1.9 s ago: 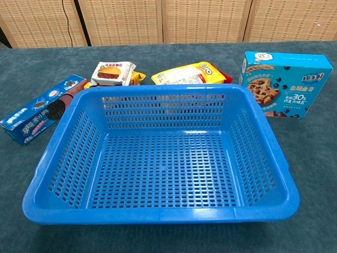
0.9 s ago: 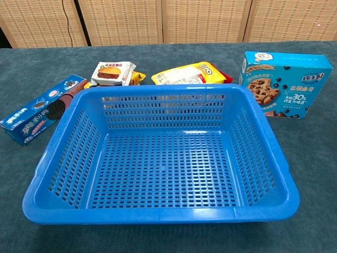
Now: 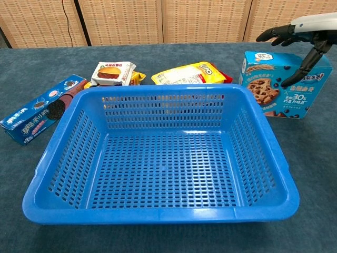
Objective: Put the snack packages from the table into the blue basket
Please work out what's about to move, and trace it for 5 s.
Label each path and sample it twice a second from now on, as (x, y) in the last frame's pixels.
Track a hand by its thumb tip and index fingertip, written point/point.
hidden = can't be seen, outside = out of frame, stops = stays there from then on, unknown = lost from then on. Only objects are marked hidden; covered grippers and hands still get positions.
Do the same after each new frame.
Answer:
light blue chocolate chip cookie box: (283, 85) (284, 75) (279, 16) (216, 74) (169, 123) (140, 153) stops
blue and pink Oreo box: (46, 109) (46, 109) (46, 109) (46, 109) (46, 109) (46, 109) (46, 109) (46, 109) (46, 104) (38, 48) (95, 51)
left robot hand: outside outside outside outside outside outside (9, 53)/(11, 0) (32, 114)/(40, 65) (40, 120)/(43, 89) (28, 70)/(24, 32) (60, 83)/(75, 31)
right robot hand: (282, 85)/(257, 40) (274, 72)/(269, 39) (312, 0)/(287, 0) (235, 78)/(229, 18) (240, 97)/(200, 10) (242, 109)/(183, 4) outside outside outside outside outside

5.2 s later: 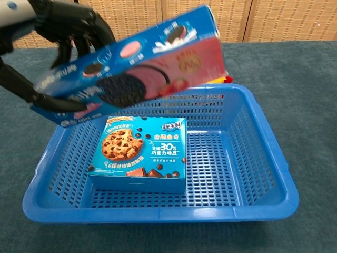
light blue chocolate chip cookie box: (139, 154) (139, 154) (140, 148) stops
blue and pink Oreo box: (135, 72) (169, 153) (168, 191) stops
white pastry packet: (113, 74) (113, 74) (113, 74) (113, 74) (113, 74) (114, 74) (114, 68) (121, 46) (142, 61) (150, 132) (150, 133)
left robot hand: (86, 108)/(114, 50) (122, 176)/(158, 125) (103, 166)/(159, 76) (70, 84)/(95, 17) (81, 76)/(99, 23) (98, 86)/(119, 44) (107, 83)/(124, 48) (115, 62)/(121, 29) (134, 72)/(150, 19) (133, 110)/(169, 43) (99, 70)/(107, 21)

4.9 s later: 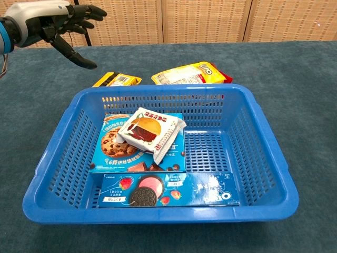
yellow cracker pack with black stripe: (113, 90) (113, 90) (112, 90) (107, 84) (114, 60) (141, 68) (162, 153) (166, 171) stops
left robot hand: (96, 66)/(106, 14) (110, 86)/(113, 47) (106, 91)/(119, 64) (104, 88)/(110, 64) (117, 65)/(123, 37) (127, 64)/(153, 8) (122, 113)/(176, 21) (49, 62)/(70, 5) outside outside outside
right robot hand: outside outside outside outside outside outside outside outside (323, 84)/(292, 16) (270, 79)/(237, 24) (222, 86)/(186, 44)

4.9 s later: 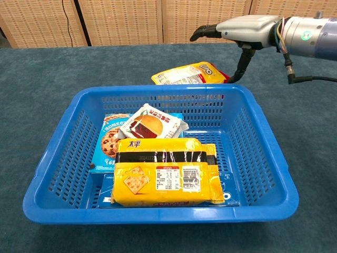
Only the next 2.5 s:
yellow and red Lipo bag: (191, 84) (191, 84) (190, 83) (195, 23) (215, 13) (192, 82)
right robot hand: (225, 84)/(191, 40) (210, 93)/(166, 60) (201, 94)/(170, 68) (202, 45)/(175, 11) (225, 42)/(193, 0) (208, 109)/(165, 53)

